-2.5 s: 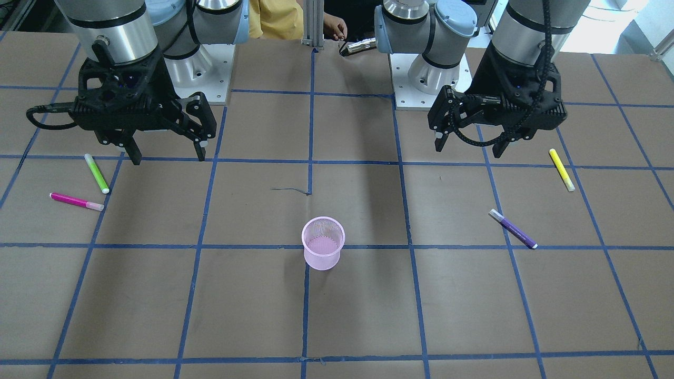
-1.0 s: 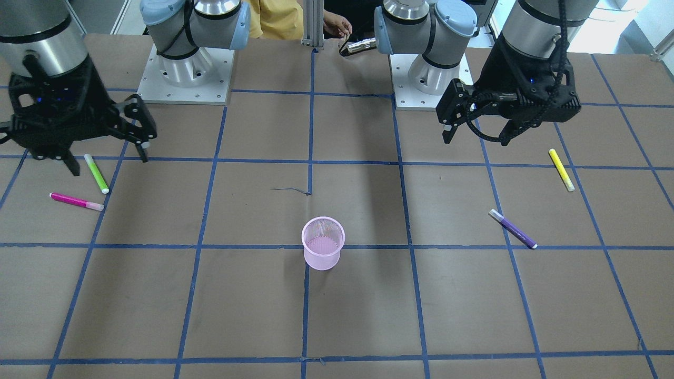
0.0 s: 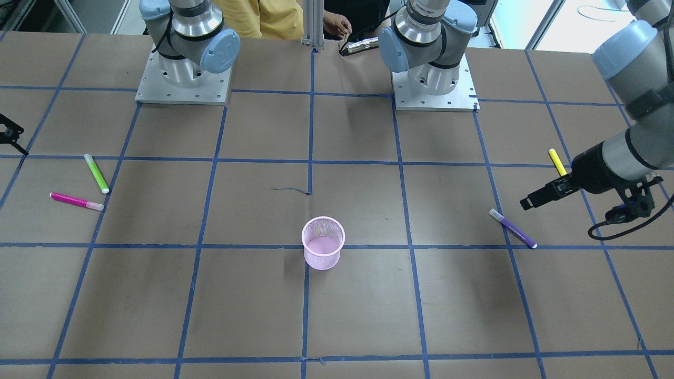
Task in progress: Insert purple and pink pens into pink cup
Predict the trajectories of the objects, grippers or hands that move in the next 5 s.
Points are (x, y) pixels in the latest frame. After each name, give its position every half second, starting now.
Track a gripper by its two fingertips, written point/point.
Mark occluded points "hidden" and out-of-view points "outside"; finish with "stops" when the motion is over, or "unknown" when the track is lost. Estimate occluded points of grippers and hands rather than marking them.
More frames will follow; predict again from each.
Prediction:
pink pen: (77, 201) (77, 201) (77, 201) (77, 201) (77, 201) (77, 201) (78, 202) (79, 202) (60, 200) (40, 198) (96, 186)
robot's left gripper: (550, 192)/(522, 205) (545, 205)/(522, 220) (540, 223)/(520, 239) (533, 223)/(513, 241) (535, 221)/(515, 239) (535, 226)/(516, 241) (529, 230)/(516, 240) (524, 234)/(520, 237) (528, 234)/(524, 237) stops
robot's right gripper: (24, 155)/outside (40, 169)/(21, 201) (70, 180)/(55, 208) (73, 186)/(63, 212) (74, 190)/(66, 211) (75, 195)/(70, 209) (76, 196)/(71, 209) (75, 200)/(73, 205) (52, 202)/(50, 208) (29, 194)/(25, 201) (76, 182)/(74, 188)

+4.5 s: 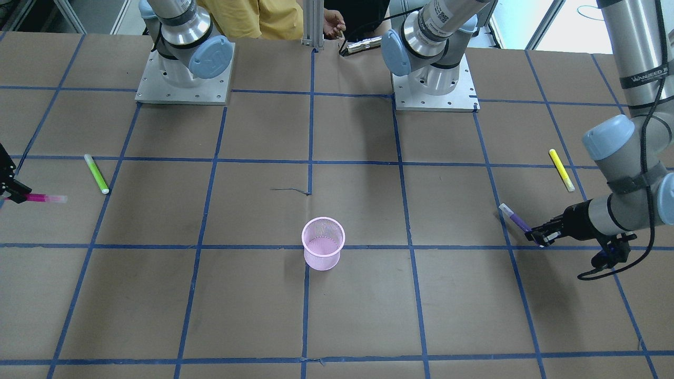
pink pen: (40, 198) (96, 186) (165, 198) (235, 212) (293, 225) (302, 233) (313, 239) (321, 243) stops
purple pen: (522, 225) (523, 225) (524, 225) (524, 225) (524, 225) (525, 225) (532, 220) (536, 215) (524, 212) (461, 217) (398, 221)
robot's left gripper: (530, 233)/(526, 236) (531, 233)/(527, 236) (531, 233)/(527, 236) (532, 233)/(527, 236) (532, 233)/(528, 236) (533, 234)/(529, 237) (541, 231)/(536, 234) (548, 225)/(542, 227) (535, 222)/(529, 224) (459, 228)/(453, 232) (398, 229)/(394, 234)
robot's right gripper: (29, 194)/(25, 201) (76, 182)/(74, 188) (188, 192)/(187, 199) (267, 214)/(267, 221) (295, 223)/(295, 230) (302, 229)/(302, 236) (311, 231)/(311, 238) (316, 229)/(316, 238) (297, 209)/(296, 246) (231, 178)/(211, 219) (210, 145)/(181, 181)

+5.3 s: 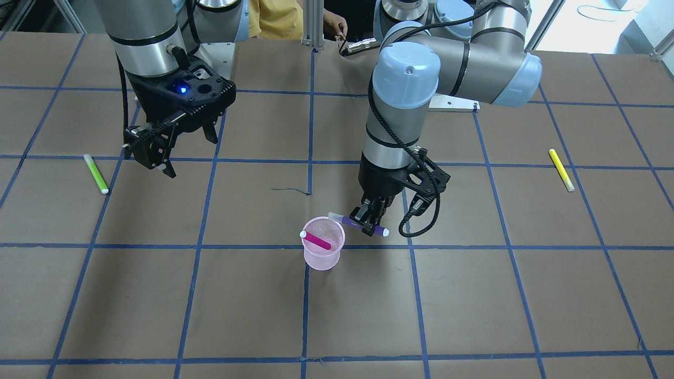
purple pen: (358, 224) (349, 230) (340, 235) (341, 233) (341, 232) (334, 236) (326, 241) stops
robot's left gripper: (373, 228)/(369, 233) (359, 236)/(355, 241) (352, 235)/(348, 240) (356, 232)/(352, 238) (355, 233)/(351, 239) (368, 226)/(351, 247) (387, 222)/(360, 248) (445, 187)/(418, 208) (500, 135)/(458, 143) (492, 129)/(440, 133) (498, 157)/(445, 154)
robot's right gripper: (212, 144)/(173, 174) (197, 144)/(140, 160) (187, 137)/(128, 138) (199, 141)/(144, 138) (195, 141)/(140, 138) stops

